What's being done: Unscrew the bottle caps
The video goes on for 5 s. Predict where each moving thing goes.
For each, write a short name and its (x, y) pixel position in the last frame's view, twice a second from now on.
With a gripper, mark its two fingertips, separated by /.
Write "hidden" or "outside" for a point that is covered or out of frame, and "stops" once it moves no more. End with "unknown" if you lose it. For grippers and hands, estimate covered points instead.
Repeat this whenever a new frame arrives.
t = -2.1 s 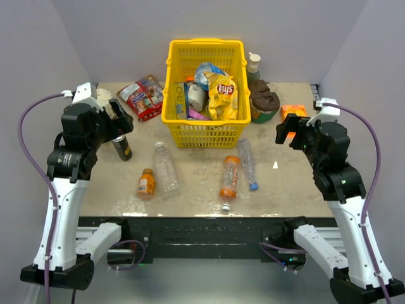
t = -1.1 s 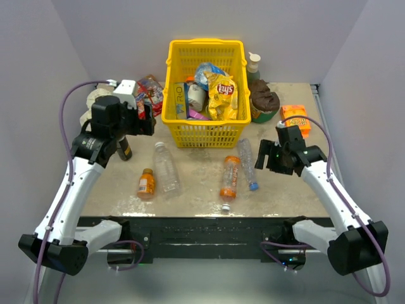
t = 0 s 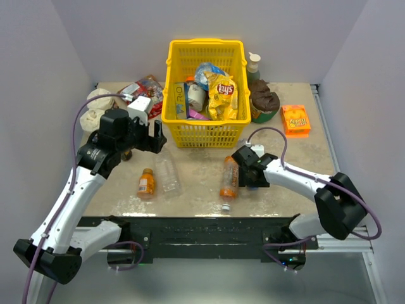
slim clear plastic bottle: (247, 163) (247, 163) (247, 157) (234, 182) (232, 194) (232, 198) (229, 194) (216, 174) (201, 153) stops
blue bottle cap: (254, 187) (251, 187) (251, 187) (247, 211) (245, 217) (245, 220) (246, 219) hidden (208, 123) hidden hidden
robot's left gripper: (146, 132)/(166, 139) (152, 134)/(170, 142) (183, 138)/(196, 155) (214, 170)/(217, 195) (221, 175)/(221, 200) (226, 183)/(224, 205) (225, 196)/(224, 204) (210, 182)/(213, 189) (206, 157)/(211, 161) stops
robot's right gripper: (246, 184)/(261, 184) (248, 183)/(254, 183) (245, 182)/(252, 182) (239, 207)/(245, 208) (236, 214)/(241, 215) (236, 216)/(241, 217) (233, 213)/(242, 216) (226, 159)/(239, 166) (209, 108)/(222, 112) (201, 114)/(215, 115) (202, 117)/(213, 117)

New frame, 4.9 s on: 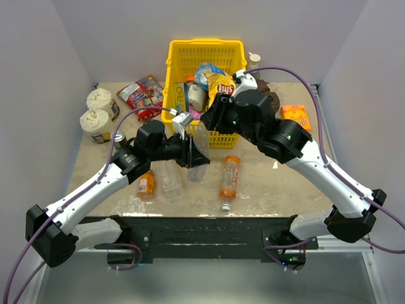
slim clear plastic bottle: (199, 152) (199, 153) (197, 156) (200, 158) (200, 159) (198, 156) (188, 152) stops
blue bottle cap: hidden hidden hidden (204, 123) (202, 125) (200, 122) (189, 118) hidden hidden hidden hidden
robot's left gripper: (205, 158)/(209, 160) (205, 159)/(209, 161) (204, 162)/(208, 165) (209, 165)/(211, 169) (210, 168)/(211, 172) (207, 162)/(209, 165) (192, 158)/(198, 160) stops
robot's right gripper: (202, 117)/(213, 117) (202, 117)/(209, 117) (201, 120)/(208, 120) (204, 123)/(209, 121) (203, 125)/(207, 121) (208, 122)/(222, 113) (189, 114)/(206, 114) (181, 119)/(195, 119) (180, 117)/(192, 117) (180, 119)/(192, 118) (183, 118)/(190, 117)

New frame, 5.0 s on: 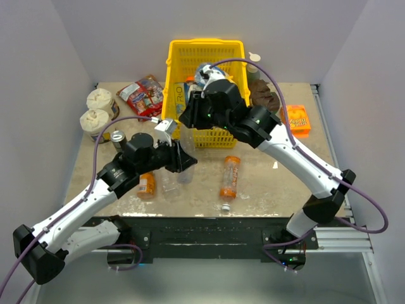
slim clear plastic bottle: (186, 153) (192, 156) (196, 157) (196, 158) (196, 157) (197, 156) (186, 148) (183, 151) (185, 153) stops
blue bottle cap: hidden hidden hidden (201, 123) (202, 122) (204, 123) (190, 116) (186, 118) (189, 120) stops
robot's left gripper: (191, 158)/(197, 160) (204, 160)/(206, 165) (206, 164)/(207, 168) (206, 167)/(205, 172) (206, 166)/(206, 171) (204, 163)/(206, 167) (190, 156)/(195, 158) (187, 158)/(192, 160) (189, 160)/(194, 162) stops
robot's right gripper: (182, 118)/(190, 117) (192, 121)/(197, 118) (194, 123)/(198, 119) (197, 124)/(200, 120) (200, 124)/(202, 120) (199, 117)/(206, 109) (200, 112)/(212, 112) (186, 118)/(199, 120) (184, 115)/(195, 116) (182, 116)/(193, 118) (185, 116)/(192, 117)

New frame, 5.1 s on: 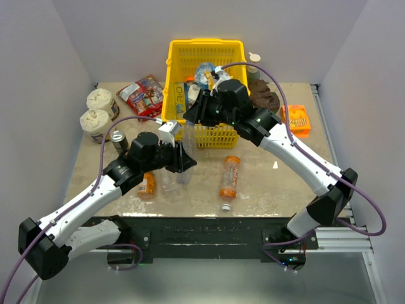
slim clear plastic bottle: (187, 154) (190, 155) (193, 155) (195, 154) (192, 153) (188, 151) (186, 149) (190, 144) (188, 137) (185, 134) (185, 135)
blue bottle cap: (190, 120) (192, 120) (195, 120) (198, 120) hidden hidden hidden hidden hidden hidden hidden
robot's left gripper: (190, 160)/(196, 162) (195, 161)/(200, 164) (200, 159)/(204, 162) (203, 161)/(206, 165) (206, 168)/(206, 173) (197, 164)/(199, 169) (193, 156)/(196, 160) (195, 152)/(199, 155) (193, 144)/(198, 147) (190, 141)/(195, 144) (190, 140)/(195, 143)
robot's right gripper: (185, 116)/(192, 117) (187, 118)/(192, 117) (191, 117)/(195, 115) (194, 118)/(197, 115) (197, 114)/(200, 111) (255, 82)/(261, 82) (274, 124)/(280, 126) (275, 139)/(281, 141) (275, 136)/(281, 139) (276, 134)/(282, 136) (272, 130)/(285, 134)

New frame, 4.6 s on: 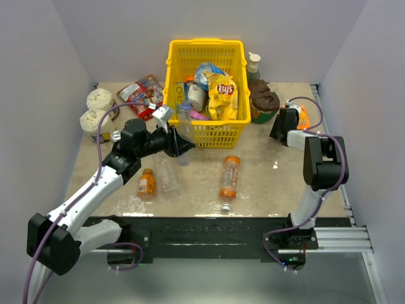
slim clear plastic bottle: (185, 134) (186, 136) (190, 143) (197, 156) (199, 160) (198, 162) (214, 149) hidden hidden hidden (259, 123)
robot's left gripper: (190, 141)/(195, 144) (190, 140)/(195, 143) (192, 148)/(196, 152) (201, 161)/(204, 165) (204, 166)/(207, 171) (203, 168)/(206, 172) (196, 158)/(206, 171) (180, 147)/(195, 159) (173, 148)/(190, 157) (170, 146)/(188, 155) (169, 145)/(187, 153)
robot's right gripper: (275, 133)/(282, 136) (272, 127)/(286, 131) (267, 99)/(282, 102) (201, 137)/(212, 130) (199, 133)/(206, 129) (198, 137)/(203, 134) (209, 125)/(216, 122) (255, 114)/(265, 113) (264, 111)/(273, 111) (257, 103)/(265, 103) (258, 108)/(265, 109)

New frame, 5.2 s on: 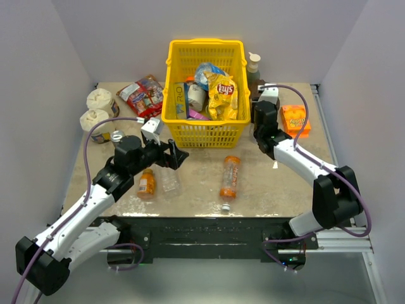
orange-labelled bottle with white cap: (229, 182) (229, 182) (229, 182) (229, 182) (229, 182) (229, 182) (229, 182) (228, 182) (225, 185) (215, 201) (214, 213)
robot's left gripper: (169, 145)/(187, 153) (169, 145)/(187, 152) (169, 145)/(187, 153) (170, 145)/(188, 153) (170, 145)/(188, 152) (166, 144)/(185, 152) (165, 149)/(183, 157) (164, 152)/(182, 161) (171, 154)/(185, 169) (190, 173)/(196, 197) (197, 183)/(197, 210)
robot's right gripper: (258, 108)/(266, 109) (260, 108)/(267, 109) (258, 113)/(274, 115) (258, 113)/(278, 115) (260, 106)/(283, 108) (224, 145)/(244, 145) (221, 187)/(240, 188) (218, 189)/(234, 189) (217, 191)/(230, 190) (213, 210)/(225, 209) (213, 222)/(223, 222)

